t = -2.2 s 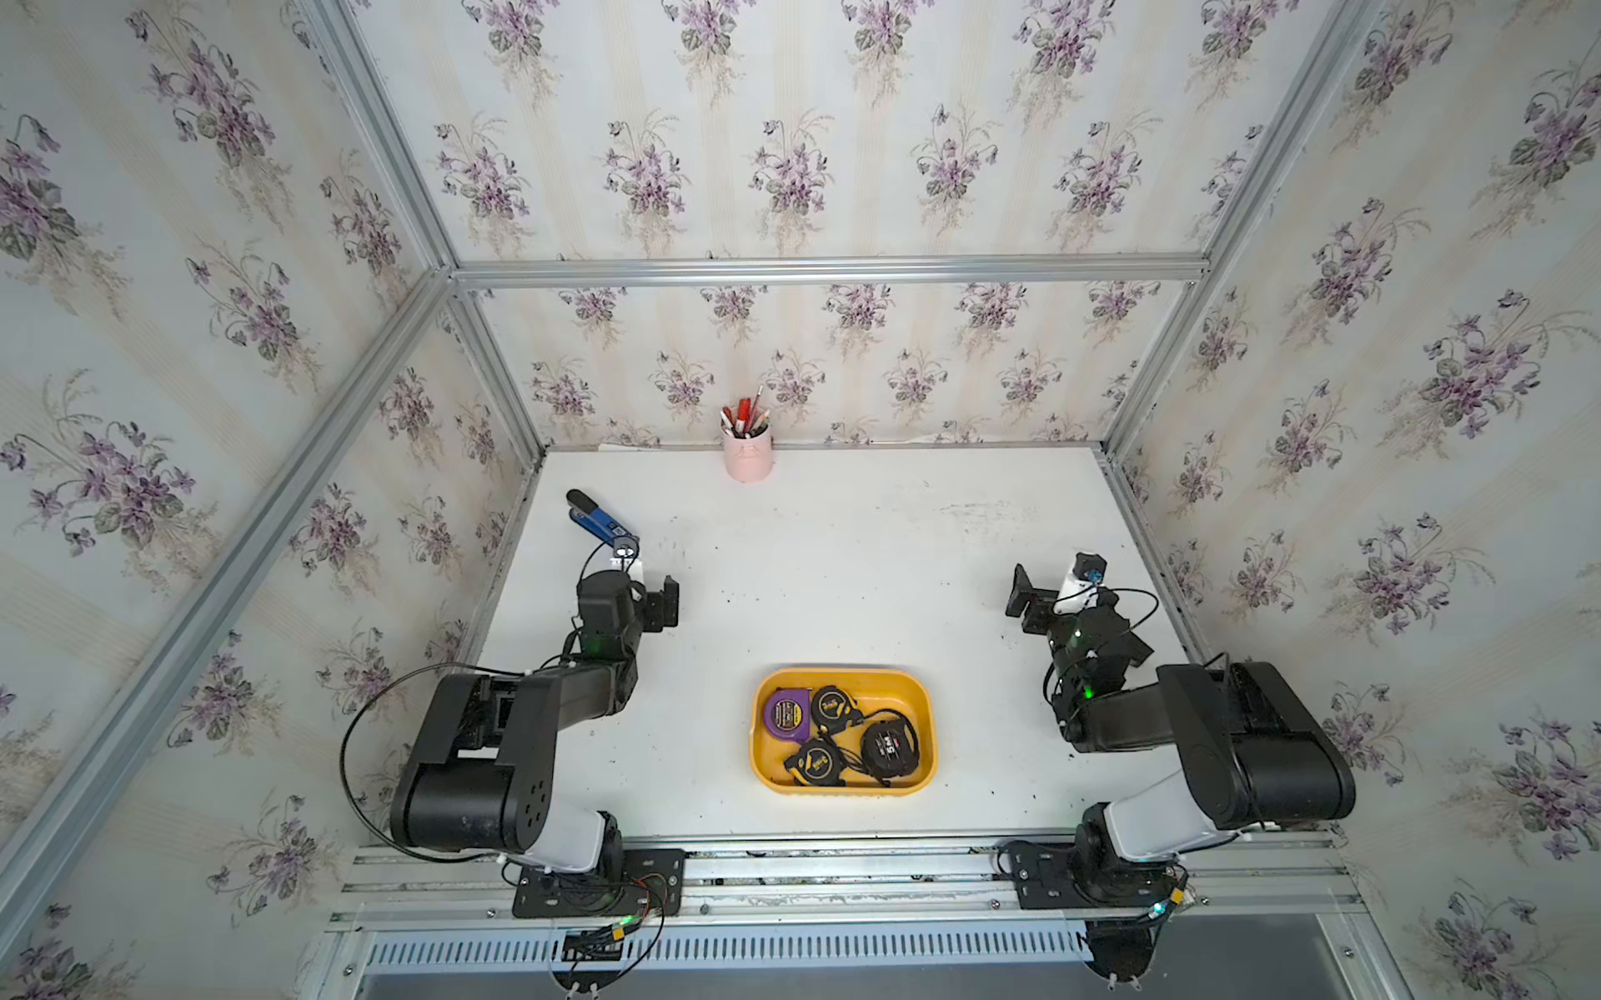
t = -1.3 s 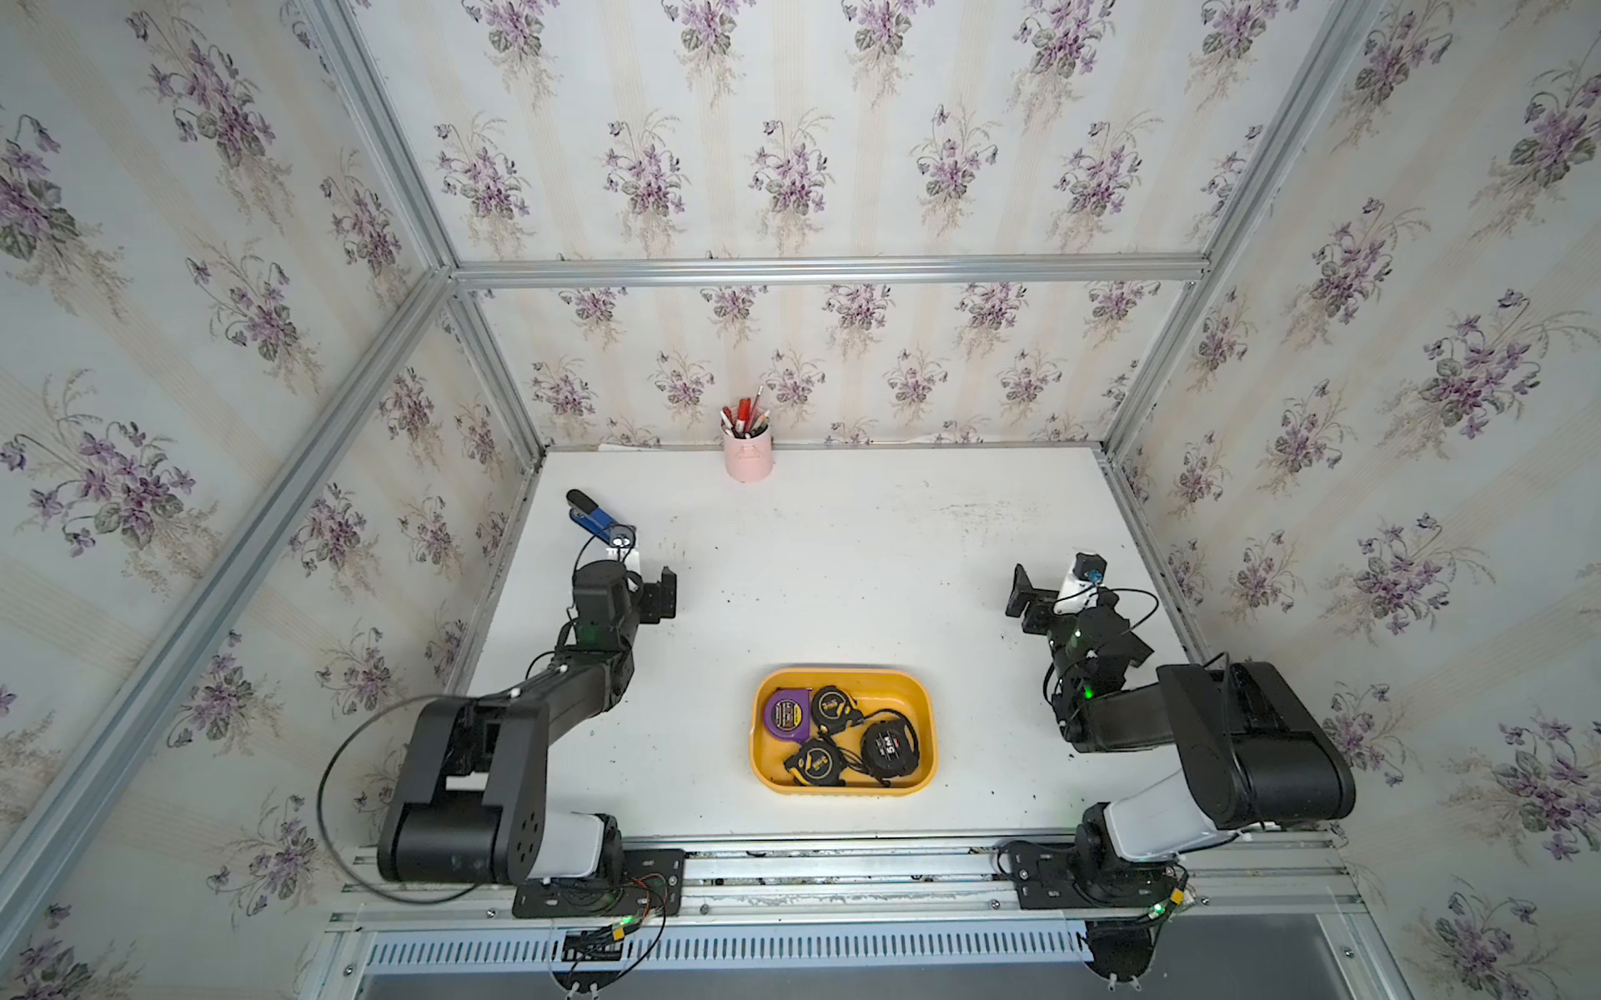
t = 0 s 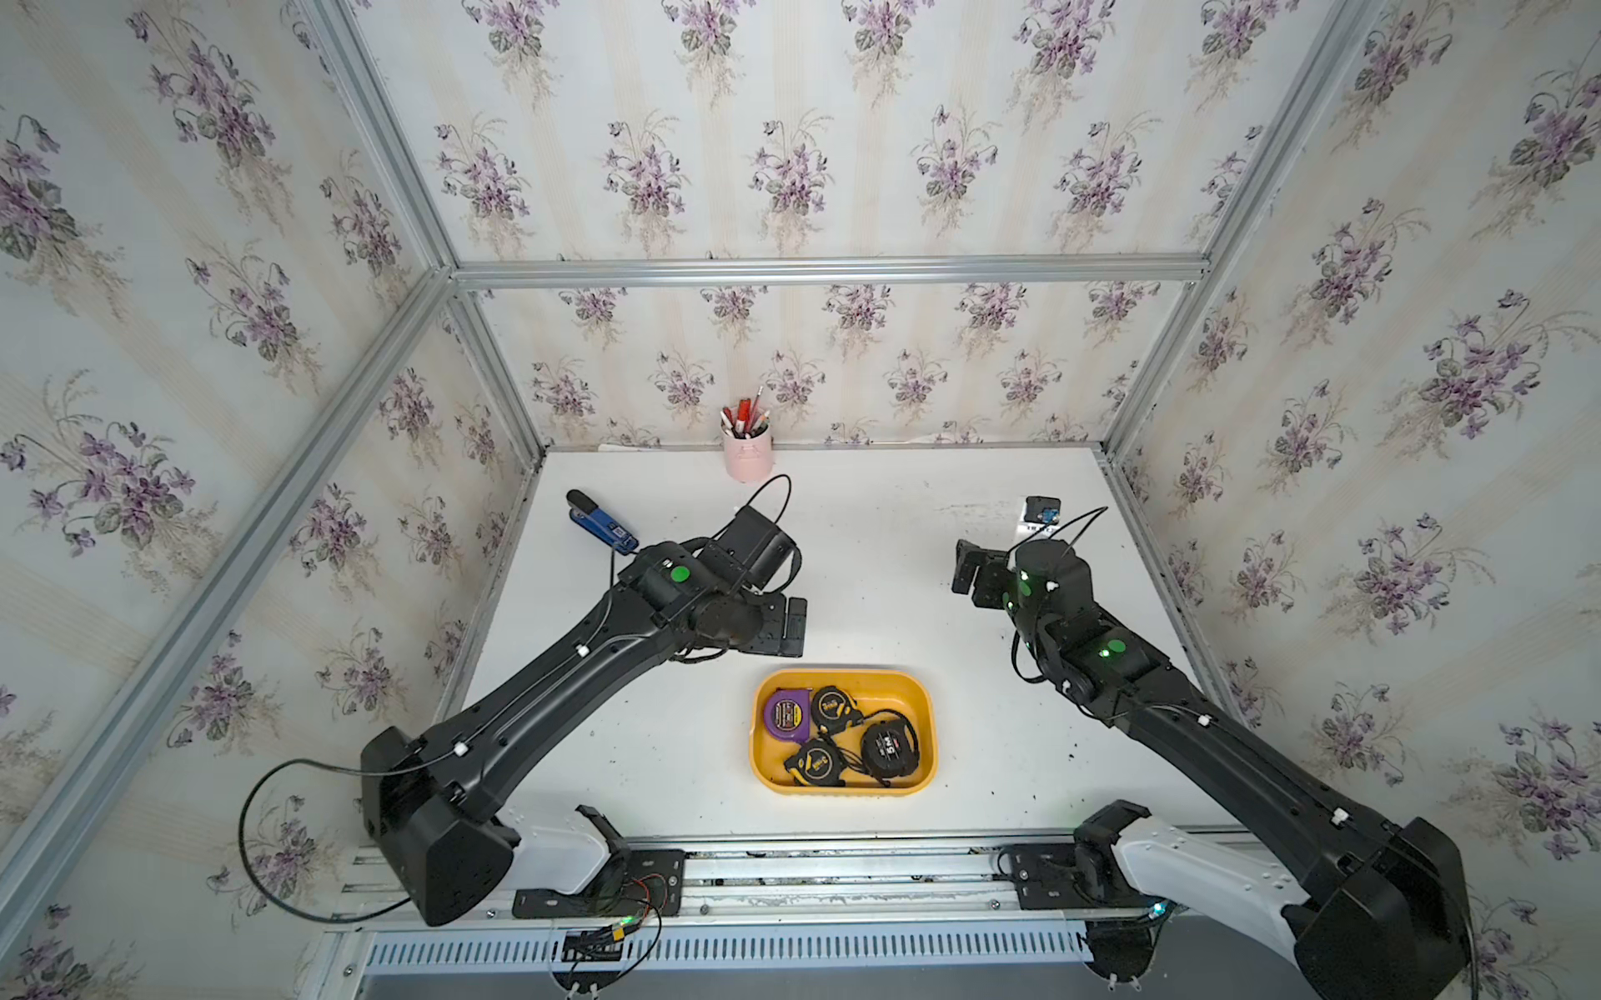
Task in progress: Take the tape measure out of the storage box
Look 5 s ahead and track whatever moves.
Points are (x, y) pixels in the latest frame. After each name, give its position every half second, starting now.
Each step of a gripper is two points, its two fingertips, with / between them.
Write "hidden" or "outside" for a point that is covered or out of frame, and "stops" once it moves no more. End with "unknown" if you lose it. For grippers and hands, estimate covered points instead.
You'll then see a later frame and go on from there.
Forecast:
robot's left gripper: (728, 630)/(798, 635) (770, 711)/(840, 730) (777, 723)/(846, 744) (788, 724)/(858, 742) (798, 722)/(868, 737) (805, 725)/(874, 743) (780, 749)/(850, 765) (779, 755)/(847, 766) (778, 761)/(842, 776) (803, 766)/(822, 771) (785, 740)/(838, 759)
robot's right gripper: (961, 543)/(1028, 550) (984, 544)/(1054, 556) (979, 545)/(1048, 556) (982, 549)/(1051, 559) (989, 555)/(1058, 566) (989, 559)/(1059, 569) (993, 567)/(1062, 573) (996, 570)/(1065, 578) (993, 565)/(1062, 572) stops

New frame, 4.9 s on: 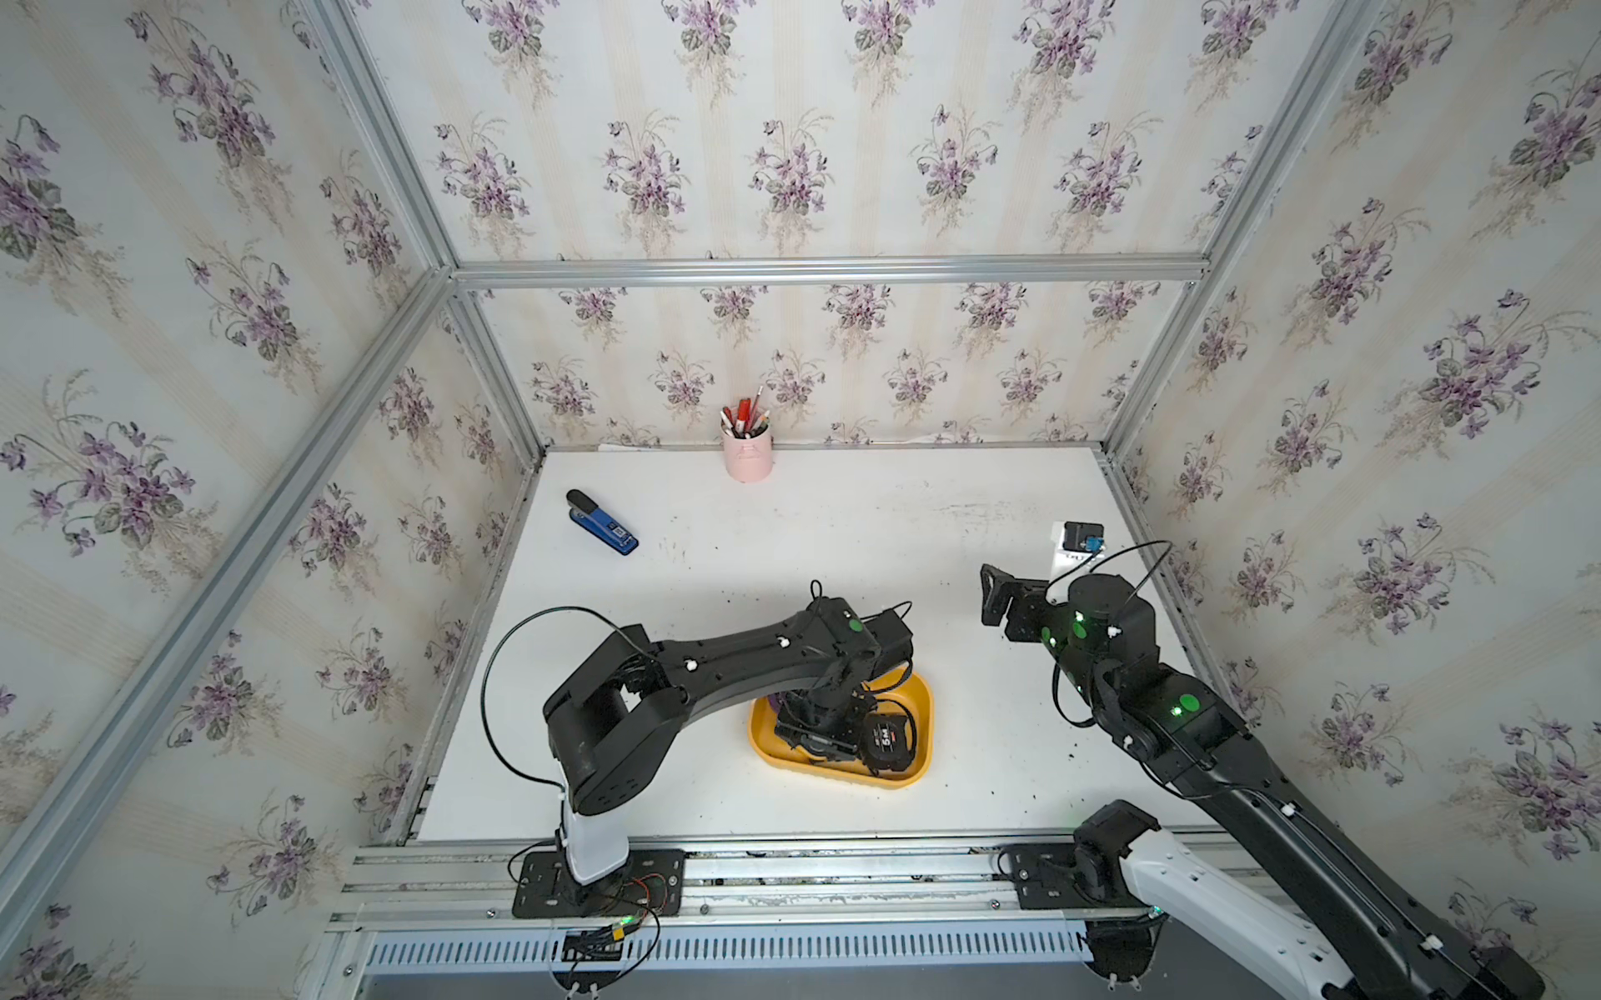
black and yellow tape measure: (818, 743) (821, 741) (822, 738) (823, 725) (825, 654) (838, 602) (854, 558) (900, 551) (928, 548) (937, 548) (943, 549)
robot's left gripper: (795, 743)/(836, 757) (779, 724)/(842, 750) (789, 732)/(845, 759) (807, 724)/(845, 741) (814, 661)/(857, 676) (821, 610)/(867, 617) (861, 562)/(906, 563) (896, 561)/(935, 545) (917, 565)/(954, 543) (928, 558)/(964, 535) (930, 559)/(965, 535)
robot's right gripper: (984, 568)/(1052, 572) (983, 569)/(1051, 572) (982, 570)/(1049, 573) (978, 570)/(1046, 573) (984, 561)/(1049, 566) (974, 586)/(1032, 592) (955, 596)/(1002, 595) (937, 598)/(978, 592) (925, 574)/(964, 567) (918, 557)/(958, 551) (920, 543)/(948, 538)

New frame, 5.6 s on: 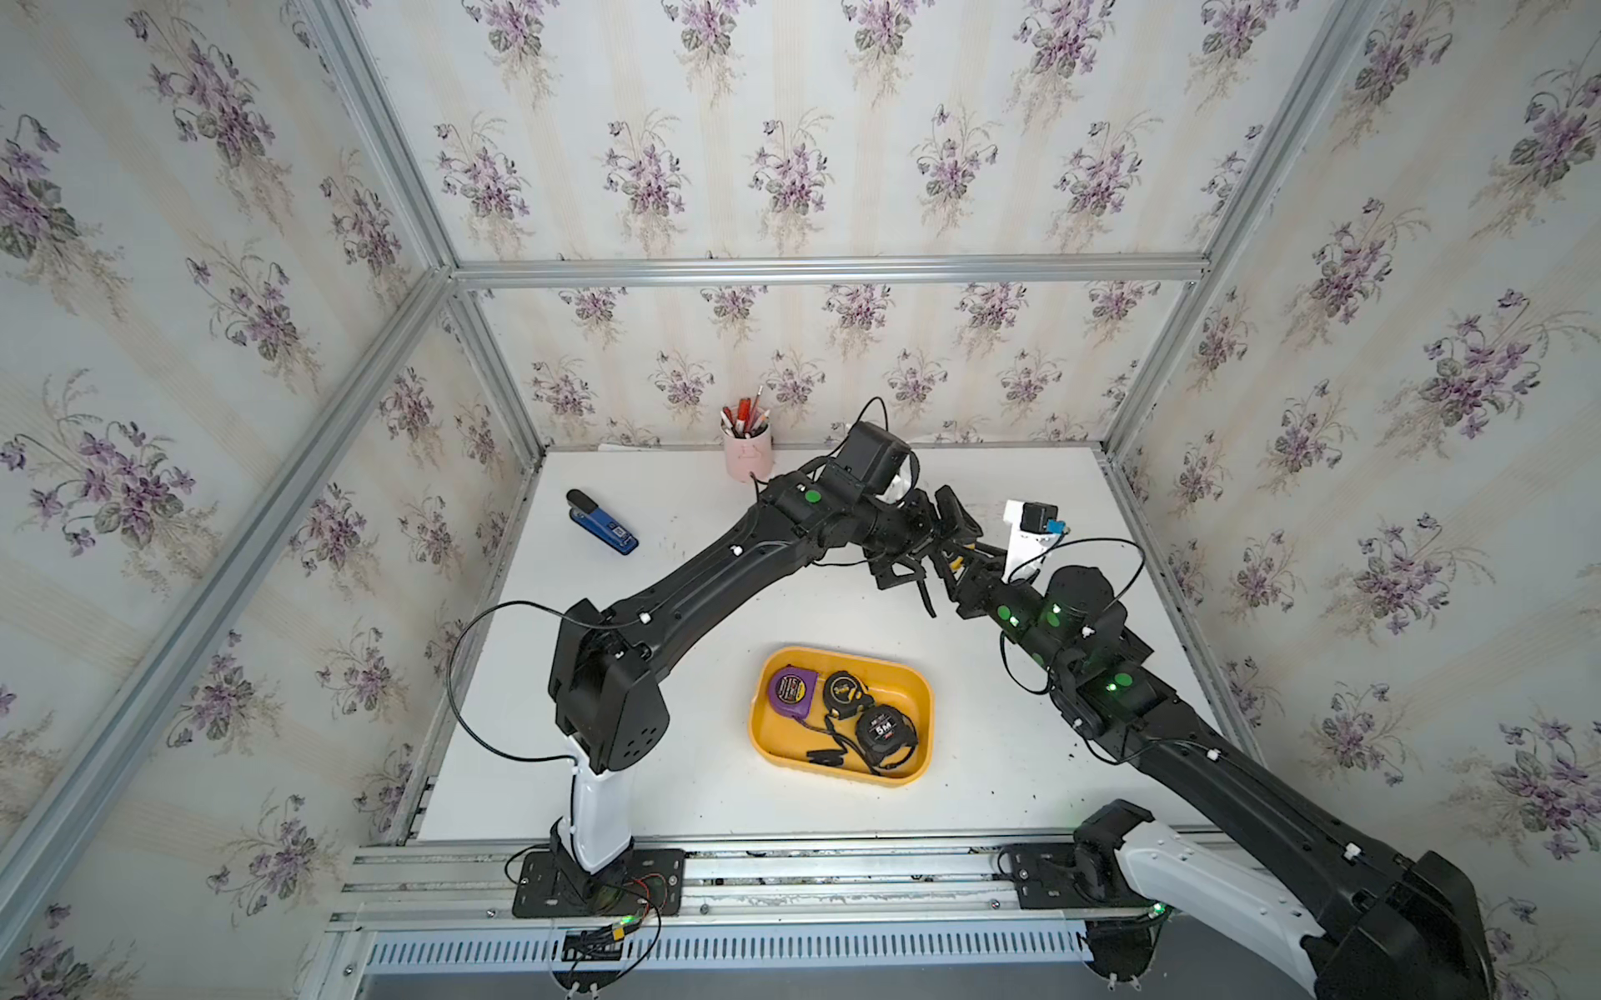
black and yellow tape measure: (951, 550) (986, 577) (953, 595) (939, 612) (938, 624) stops
robot's left gripper: (925, 570)/(978, 531) (883, 537)/(941, 506) (808, 610)/(877, 611) (791, 634)/(858, 647) (790, 644)/(856, 663) (792, 645)/(858, 665) (791, 651)/(857, 673) (828, 675)/(887, 711) (855, 686)/(896, 740) (862, 691)/(892, 750) (872, 691)/(890, 755)
robot's right gripper: (936, 540)/(955, 539) (973, 574)/(993, 580) (944, 590)/(959, 600) (927, 609)/(940, 622) (926, 618)/(939, 631) (928, 621)/(958, 648) (953, 616)/(992, 647) (981, 588)/(1026, 617) (984, 580)/(1030, 608) stops

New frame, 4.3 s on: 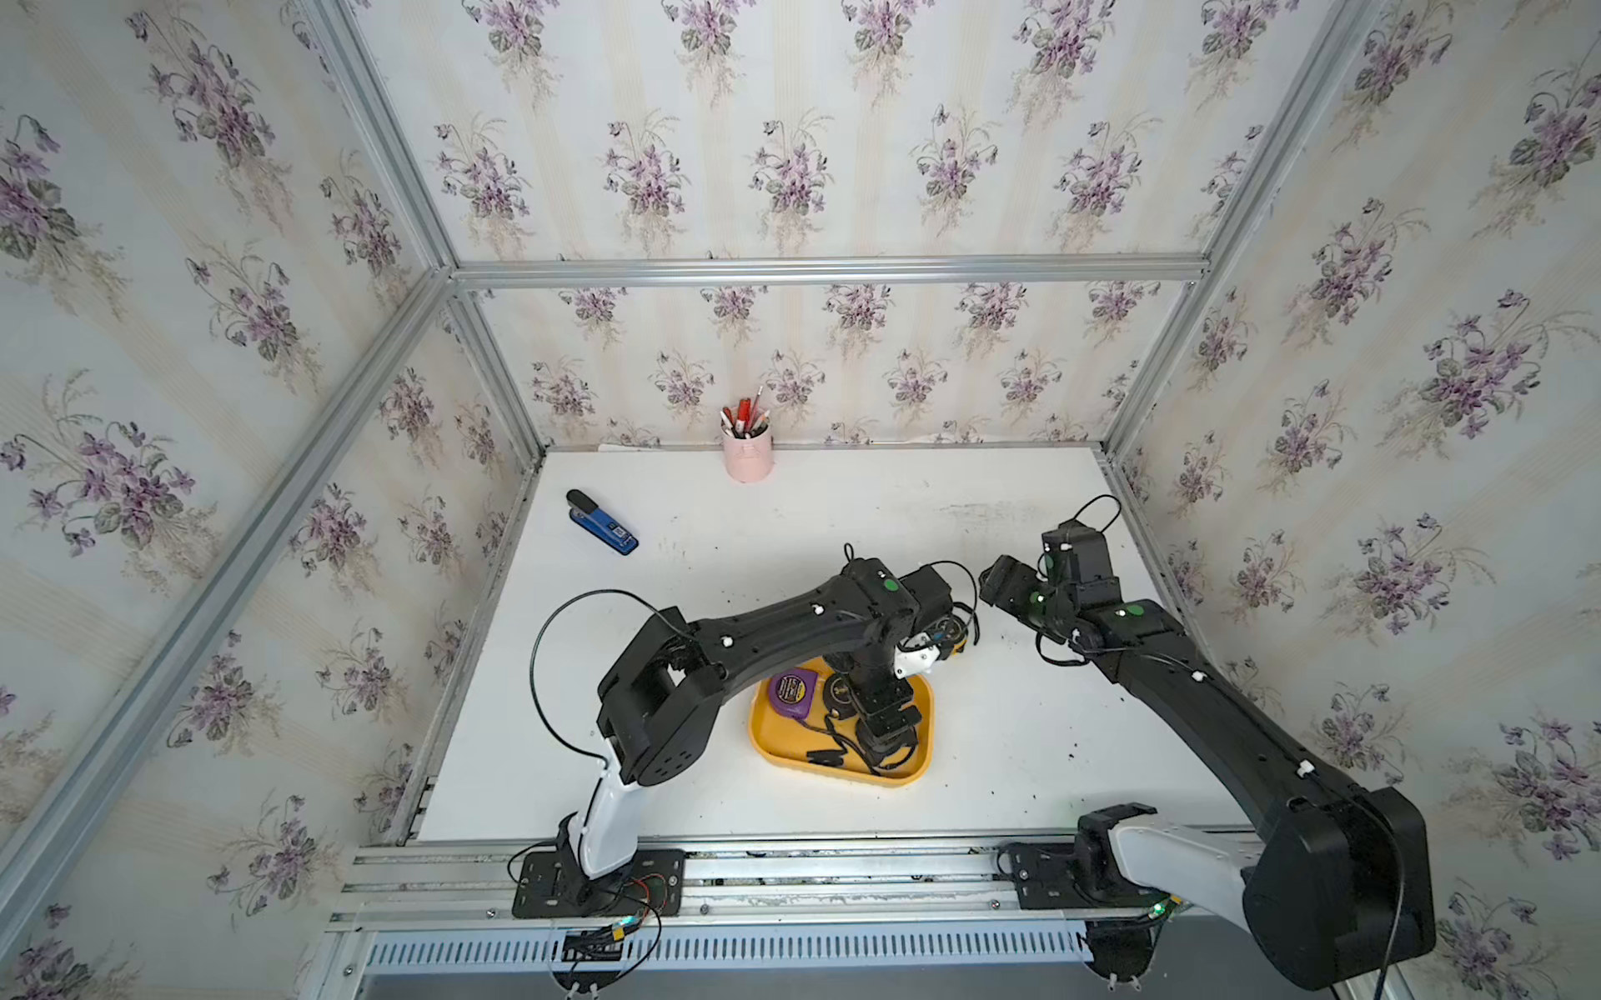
large black tape measure: (883, 732) (883, 732) (883, 732) (883, 734) (884, 733) (885, 725) (883, 671) (886, 610) (895, 568) (929, 540) (939, 545)
robot's left gripper: (855, 685)/(889, 742) (865, 694)/(888, 756) (881, 690)/(893, 755) (875, 708)/(880, 771) (878, 703)/(882, 767) (878, 693)/(884, 745) (872, 634)/(888, 689) (857, 566)/(900, 604) (880, 575)/(931, 562) (912, 551)/(958, 526) (919, 560)/(964, 531)
robot's right gripper: (982, 576)/(1029, 603) (982, 575)/(1028, 602) (982, 573)/(1027, 600) (980, 572)/(1025, 600) (980, 571)/(1024, 600) (978, 575)/(1021, 604) (984, 570)/(1025, 600) (1000, 598)/(1037, 628) (969, 594)/(992, 605) (957, 587)/(976, 590) (934, 561)/(956, 564)

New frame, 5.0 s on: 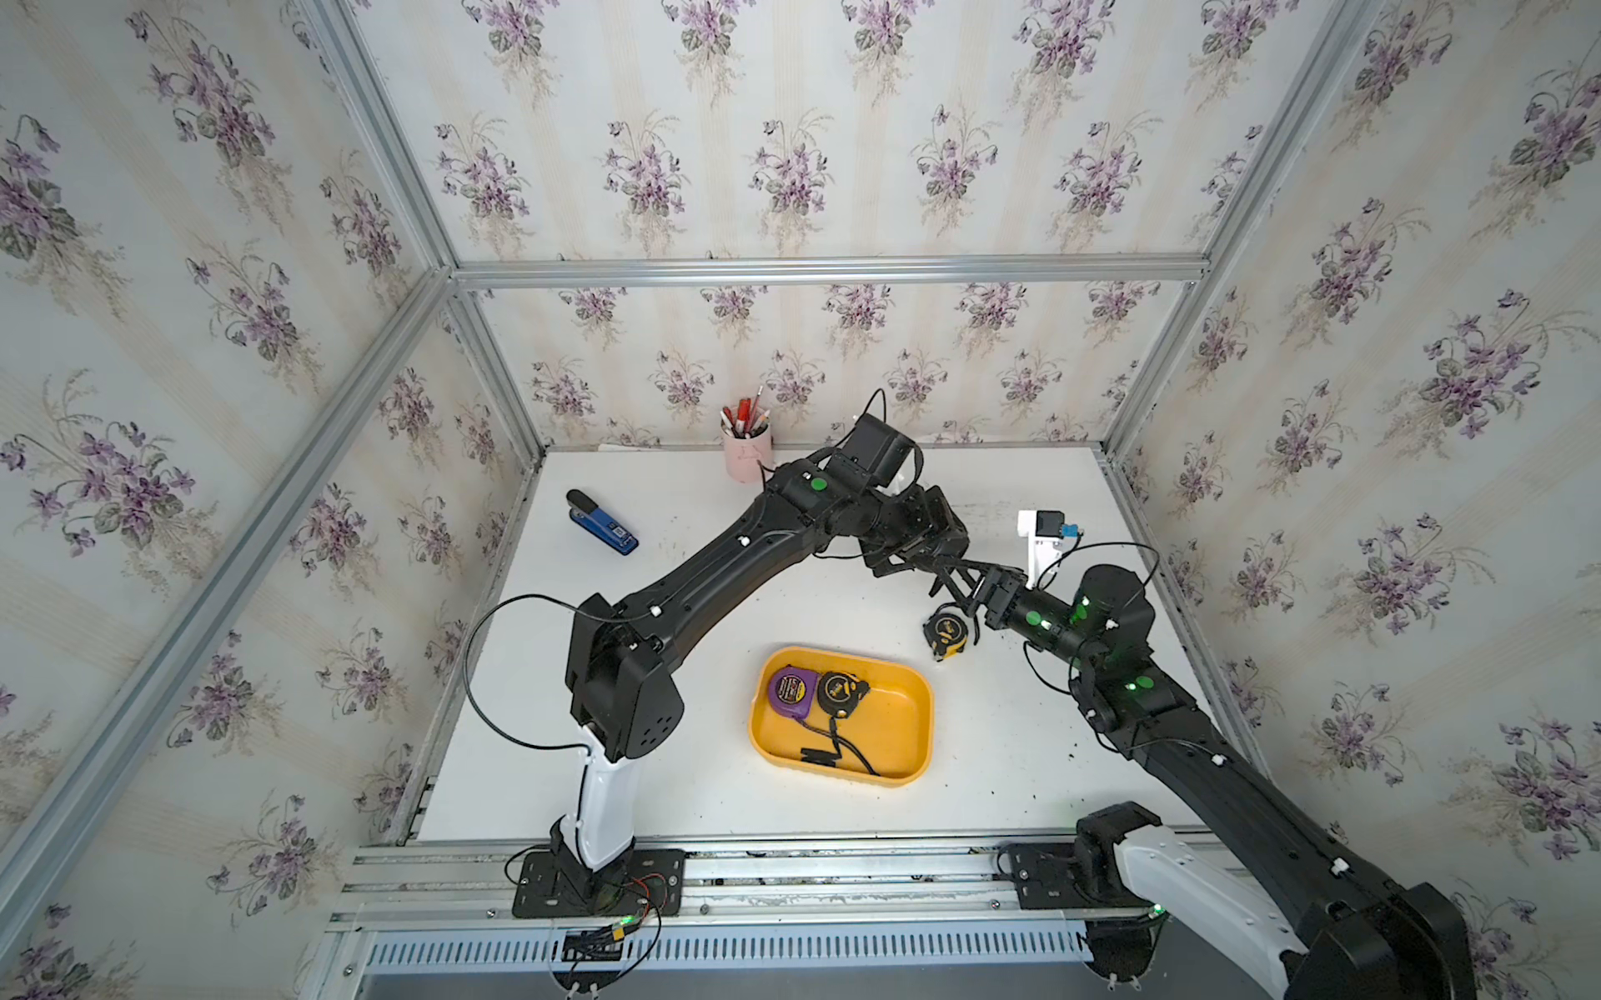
large black tape measure: (938, 545) (946, 549) (958, 557) (976, 626) (984, 679) (975, 696) (982, 701) stops
robot's left gripper: (919, 559)/(964, 531) (928, 564)/(973, 535) (928, 561)/(983, 527) (865, 565)/(928, 549) (813, 615)/(876, 636) (809, 644)/(866, 679) (814, 649)/(868, 688) (815, 655)/(869, 694) (818, 663)/(869, 704) stops
robot's right gripper: (935, 562)/(957, 565) (923, 551)/(943, 554) (939, 549)/(955, 552) (968, 619)/(989, 629) (965, 673)/(986, 689) (960, 694)/(981, 709) (960, 694)/(980, 709) (966, 692)/(1007, 721) (996, 661)/(1046, 699) (1003, 647)/(1052, 685) (999, 634)/(1045, 671)

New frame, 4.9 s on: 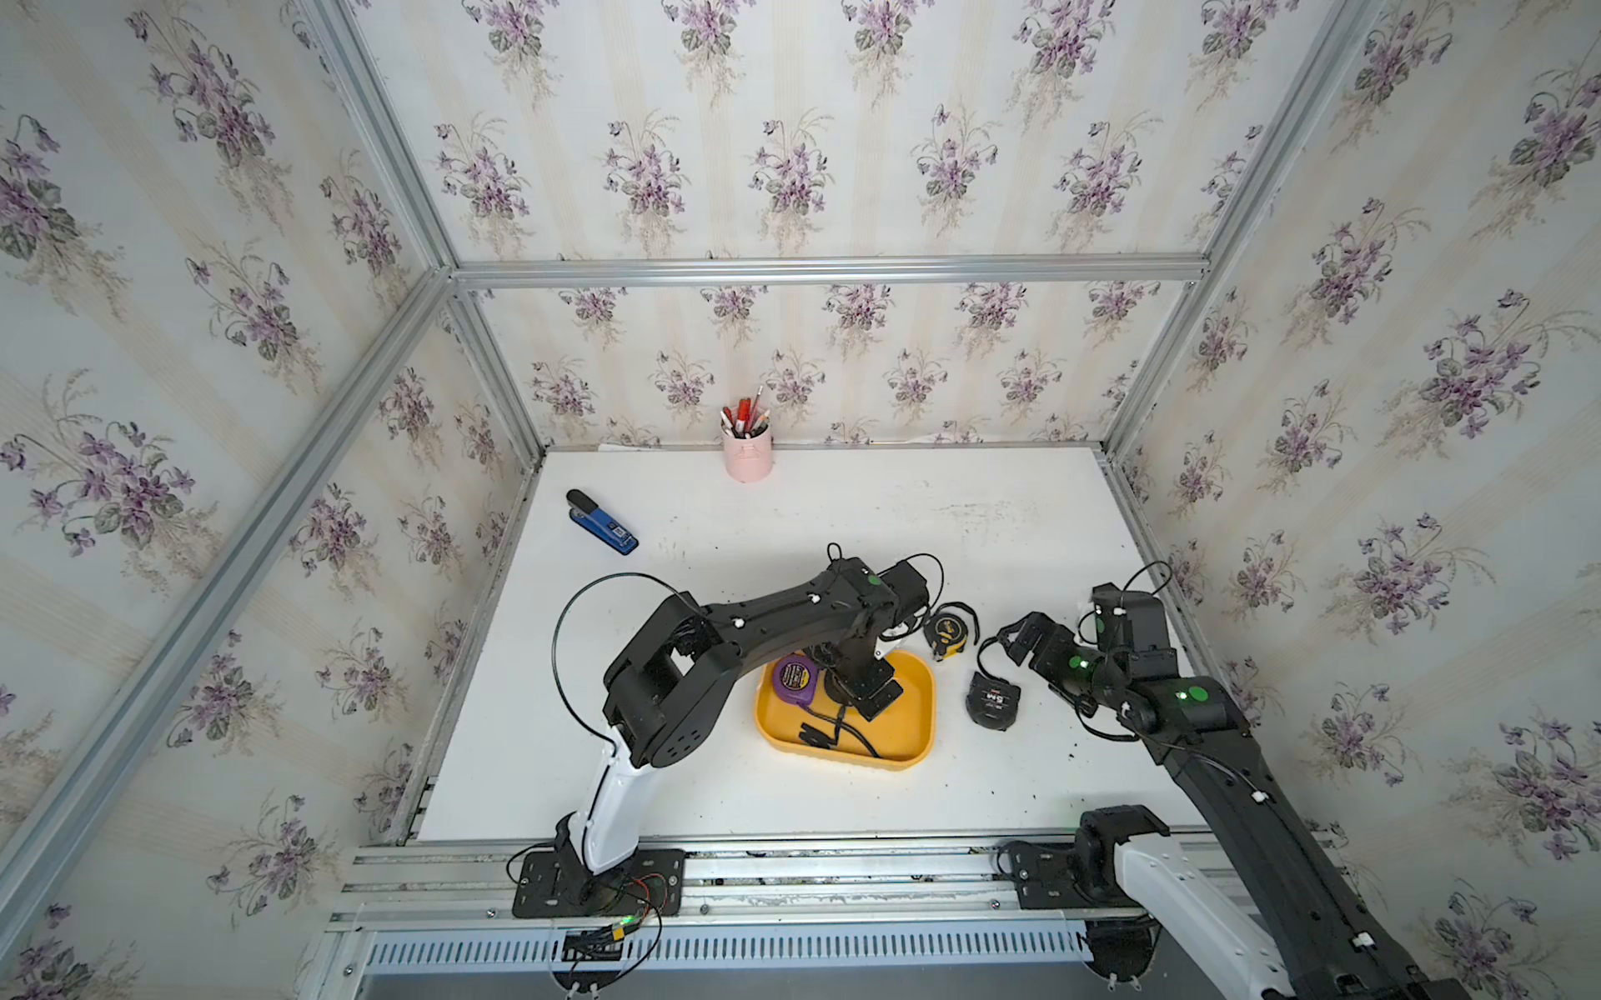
black and yellow tape measure: (845, 682) (852, 685) (857, 687) (858, 684) (876, 647) (904, 570) (934, 548) (958, 531) (958, 536) (970, 555) (1011, 604)
robot's left gripper: (827, 668)/(870, 714) (828, 673)/(870, 720) (829, 663)/(871, 710) (837, 668)/(865, 699) (847, 643)/(879, 674) (882, 553)/(927, 563) (933, 530)/(977, 521) (939, 538)/(981, 522) (936, 541)/(978, 525) (915, 533)/(978, 511) (843, 546)/(911, 549)
robot's right gripper: (1001, 634)/(1047, 671) (996, 625)/(1041, 662) (994, 616)/(1037, 651) (991, 612)/(1034, 646) (992, 608)/(1033, 638) (995, 602)/(1028, 621) (963, 574)/(993, 576) (937, 554)/(965, 551) (940, 539)/(959, 538) (955, 548)/(970, 548) (990, 606)/(1008, 614)

